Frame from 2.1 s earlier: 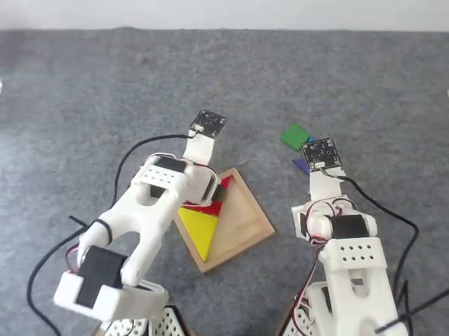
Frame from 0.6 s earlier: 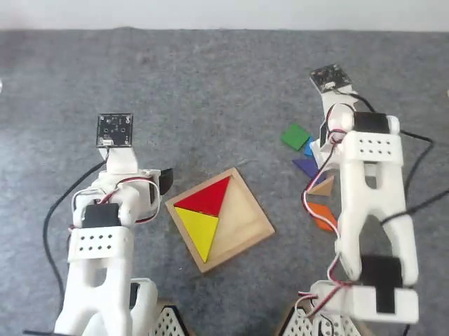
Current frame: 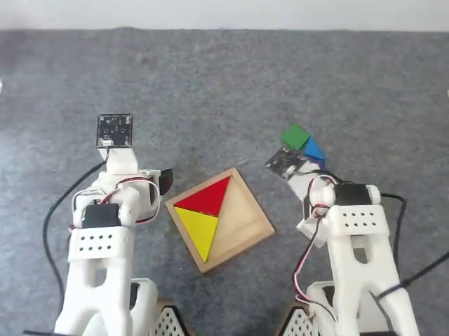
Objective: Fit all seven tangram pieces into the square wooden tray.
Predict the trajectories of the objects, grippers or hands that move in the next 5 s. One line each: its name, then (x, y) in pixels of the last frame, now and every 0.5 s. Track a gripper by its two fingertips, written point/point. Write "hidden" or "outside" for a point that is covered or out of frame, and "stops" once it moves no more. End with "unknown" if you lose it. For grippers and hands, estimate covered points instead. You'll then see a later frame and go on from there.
orange parallelogram piece: hidden hidden (324, 217) (336, 217) (370, 213) hidden hidden hidden hidden hidden hidden
right gripper: (317, 225)/(335, 209) (318, 225)/(333, 209) (318, 224)/(332, 210) (329, 222)/(343, 211) (363, 216)/(378, 207) (400, 212)/(417, 207) (408, 213)/(425, 209) (405, 219)/(421, 220) (404, 219)/(421, 223) (405, 215)/(422, 218) (405, 213)/(422, 213)

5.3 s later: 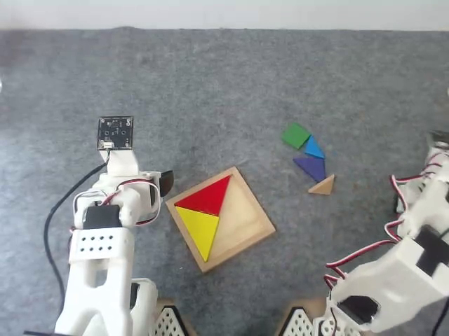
orange parallelogram piece: hidden (378, 200) (365, 200) (346, 198) (315, 188) (251, 194) (225, 197) (218, 199) (227, 202) (236, 204) (241, 206)
right gripper: (405, 212)/(422, 210) (374, 206)/(386, 194) (365, 207)/(374, 193) (347, 206)/(353, 190) (318, 195)/(318, 179) (259, 197)/(247, 187) (229, 202)/(226, 189) (218, 204)/(224, 191) (223, 203)/(233, 195) (228, 202)/(243, 200) (232, 203)/(248, 201)

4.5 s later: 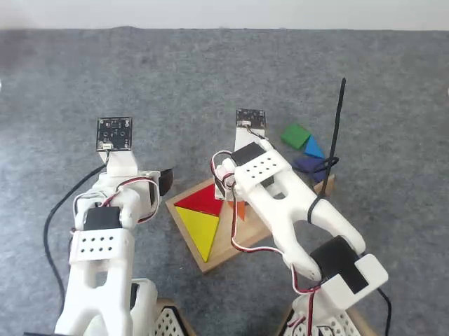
orange parallelogram piece: (236, 204) (240, 206) (245, 207) (261, 209) (296, 213) (330, 217) (329, 217) (328, 216) (328, 216) hidden (343, 223)
right gripper: (227, 202)/(243, 200) (232, 203)/(247, 201) (236, 204)/(252, 202) (252, 205)/(268, 203) (287, 208)/(303, 206) (321, 211)/(337, 208) (326, 212)/(343, 208) (339, 215)/(355, 210) (314, 215)/(329, 207) (314, 220)/(329, 212) (332, 222)/(347, 215)

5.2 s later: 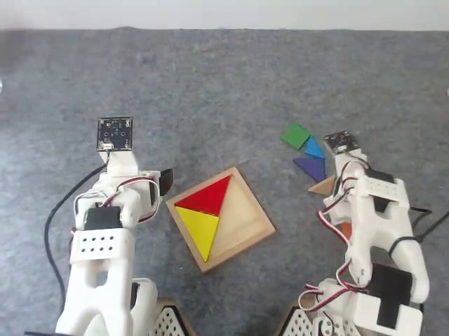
orange parallelogram piece: (347, 223) (351, 222) (352, 222) (350, 222) (349, 223) (344, 222) (318, 212) (270, 206) (236, 201) (236, 197) (239, 196)
right gripper: (337, 223)/(353, 216) (341, 217)/(359, 211) (342, 216)/(360, 210) (339, 217)/(358, 212) (337, 219)/(356, 215) (336, 218)/(353, 215) (311, 210)/(327, 207) (262, 204)/(277, 199) (228, 198)/(243, 191) (227, 196)/(243, 189) (231, 194)/(247, 187)

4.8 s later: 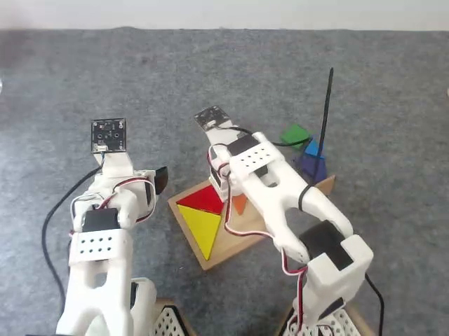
right gripper: (231, 195)/(246, 188) (230, 193)/(247, 185) (230, 189)/(249, 182) (240, 187)/(258, 180) (265, 200)/(282, 191) (244, 209)/(259, 199) (290, 191)/(306, 183) (324, 174)/(339, 167) (307, 160)/(321, 151) (296, 156)/(311, 146) (309, 182)/(324, 173)

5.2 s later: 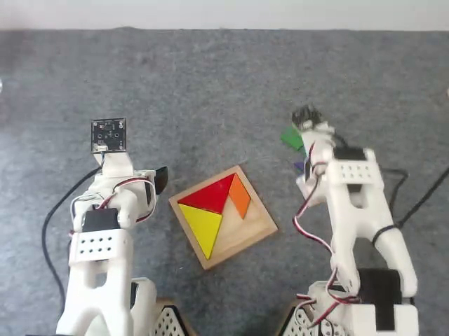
right gripper: (313, 197)/(328, 188) (326, 202)/(341, 193) (309, 194)/(328, 182) (307, 195)/(328, 181) (314, 196)/(330, 186) (315, 199)/(328, 190) (266, 188)/(279, 180) (225, 200)/(237, 192) (209, 212)/(221, 203) (220, 216)/(233, 206) (232, 219)/(245, 209)

